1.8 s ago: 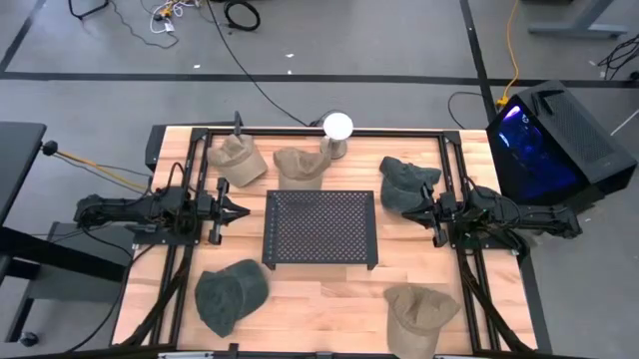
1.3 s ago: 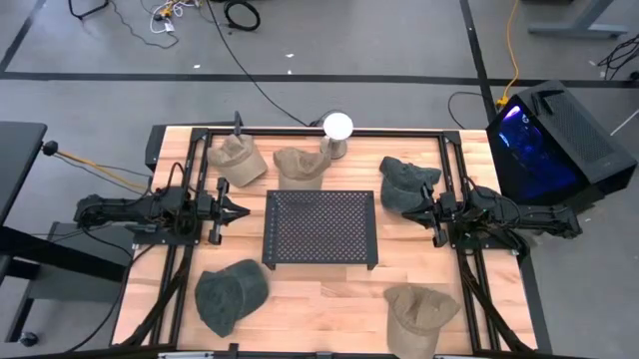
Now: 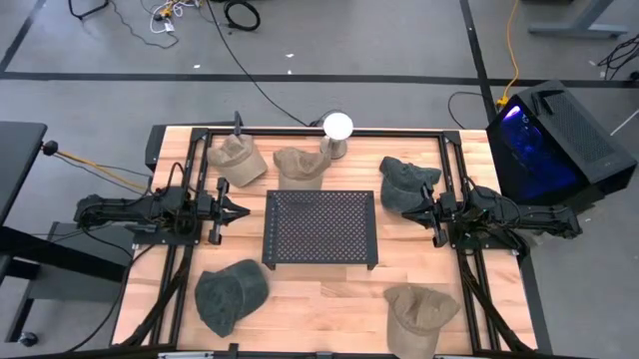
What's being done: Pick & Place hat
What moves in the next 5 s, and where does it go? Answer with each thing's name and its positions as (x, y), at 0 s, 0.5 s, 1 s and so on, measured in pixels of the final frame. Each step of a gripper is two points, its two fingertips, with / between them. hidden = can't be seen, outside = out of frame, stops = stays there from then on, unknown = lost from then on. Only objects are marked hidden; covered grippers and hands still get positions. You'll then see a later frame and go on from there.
robot's right gripper: (403, 216)/(402, 214) (403, 216)/(402, 214) (403, 216)/(402, 214) (403, 216)/(402, 214) (404, 214)/(404, 212) (415, 192)/(414, 191) (430, 182)/(429, 181) (445, 171)/(444, 170) (463, 160)/(462, 158) (460, 149)/(459, 148) (440, 157)/(439, 155)

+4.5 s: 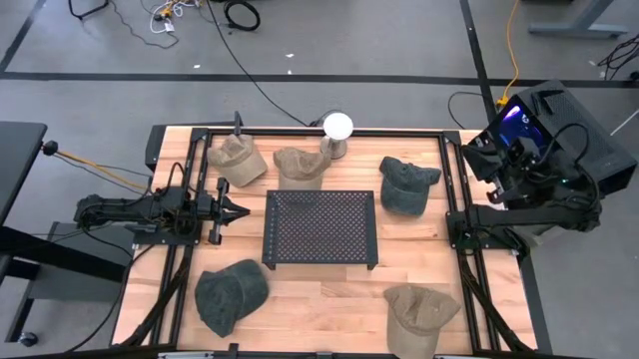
robot's right gripper: (460, 149)/(459, 148) (440, 157)/(439, 155) (425, 161)/(425, 159) (425, 149)/(425, 149) (411, 147)/(411, 147) (390, 155)/(390, 155) (379, 155)/(379, 155) (384, 149)/(385, 147) (401, 156)/(409, 151) (405, 167)/(415, 161) (403, 175)/(414, 169)

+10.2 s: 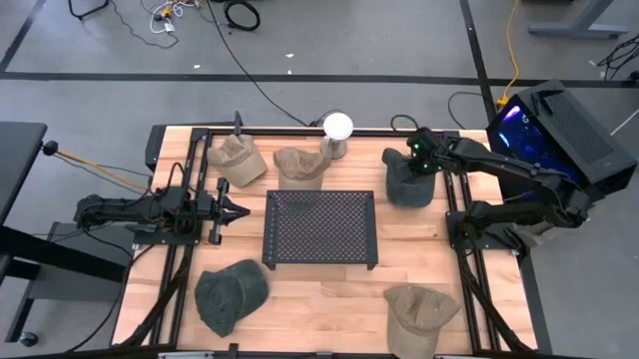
dark green cap: (410, 178) (402, 157) (402, 139) (401, 132) (394, 140) (384, 157) (373, 174) (358, 188) (351, 199) (342, 211) (341, 219)
robot's right gripper: (409, 167)/(411, 166) (404, 145)/(406, 144) (407, 128)/(409, 127) (407, 118)/(409, 118) (400, 127)/(402, 126) (391, 145)/(393, 144) (375, 164)/(377, 163) (358, 177)/(359, 176) (351, 187)/(353, 186) (341, 199)/(343, 199) (343, 209)/(345, 208)

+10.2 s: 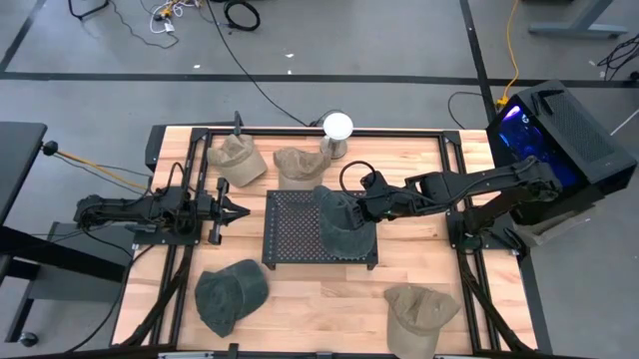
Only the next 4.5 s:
robot's right gripper: (347, 211)/(349, 211) (345, 212)/(350, 210) (351, 209)/(356, 206) (355, 220)/(359, 215) (362, 239)/(365, 232) (367, 255)/(369, 247) (377, 279)/(377, 270) (387, 304)/(385, 294) (375, 293)/(374, 283) (355, 262)/(354, 253)

